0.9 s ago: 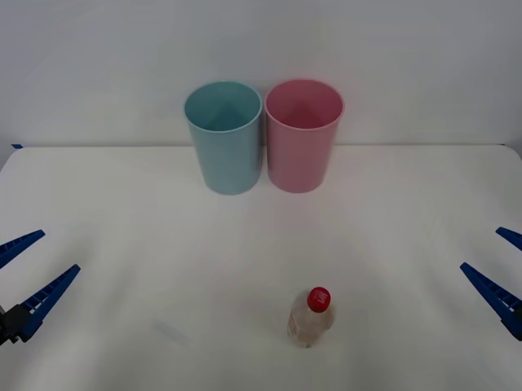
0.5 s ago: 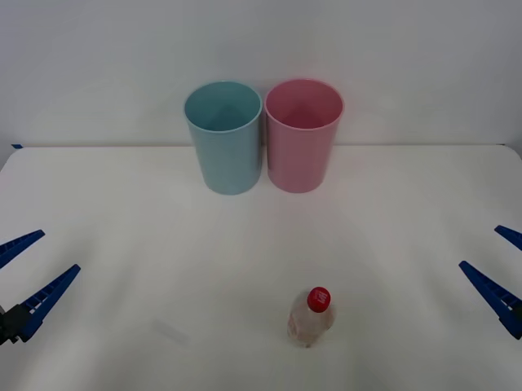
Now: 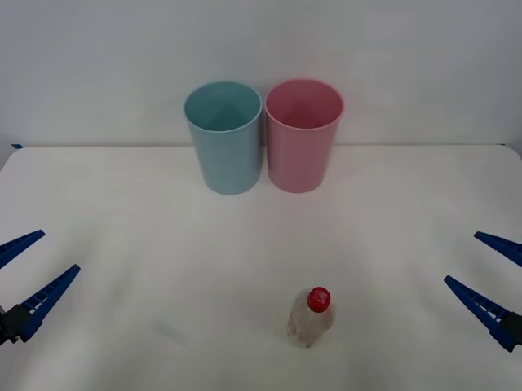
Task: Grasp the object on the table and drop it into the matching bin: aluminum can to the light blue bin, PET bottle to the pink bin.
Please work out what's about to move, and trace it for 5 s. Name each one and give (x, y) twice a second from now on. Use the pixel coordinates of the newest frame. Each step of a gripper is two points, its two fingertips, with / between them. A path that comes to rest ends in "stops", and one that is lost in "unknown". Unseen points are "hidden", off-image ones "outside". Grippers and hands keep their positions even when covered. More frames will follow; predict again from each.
PET bottle with red cap: (311, 319) (311, 319) (311, 319) (311, 319) (311, 319) (311, 319) (312, 318) (312, 316) (314, 310) (318, 297) (333, 256)
robot's right gripper: (453, 277)/(480, 238) (438, 311)/(456, 261) (420, 336)/(430, 279) (388, 350)/(393, 291) (354, 354)/(358, 294) (325, 352)/(331, 293) (302, 348)/(311, 291) (297, 337)/(305, 296) (298, 321)/(301, 308) (300, 307)/(303, 294) (308, 270)/(312, 258)

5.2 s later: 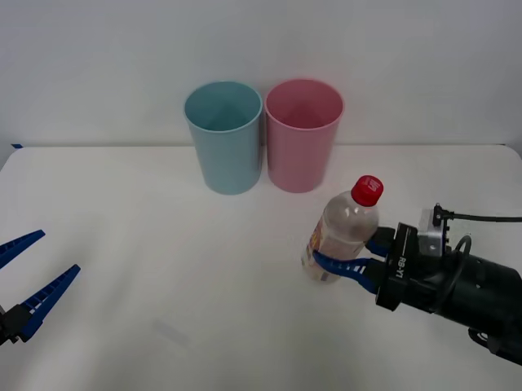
PET bottle with red cap: (341, 233) (379, 146) (381, 87) (356, 60) (327, 49) (310, 52) (301, 94) (294, 138) stops
robot's right gripper: (319, 245)/(324, 233) (352, 156)/(361, 148) (356, 95)/(366, 87) (334, 65)/(343, 58) (308, 57)/(317, 51) (296, 58)/(305, 53) (283, 66)/(317, 44) (300, 84)/(335, 56) (340, 128)/(371, 93) (382, 187)/(409, 142) (427, 241)/(451, 193)

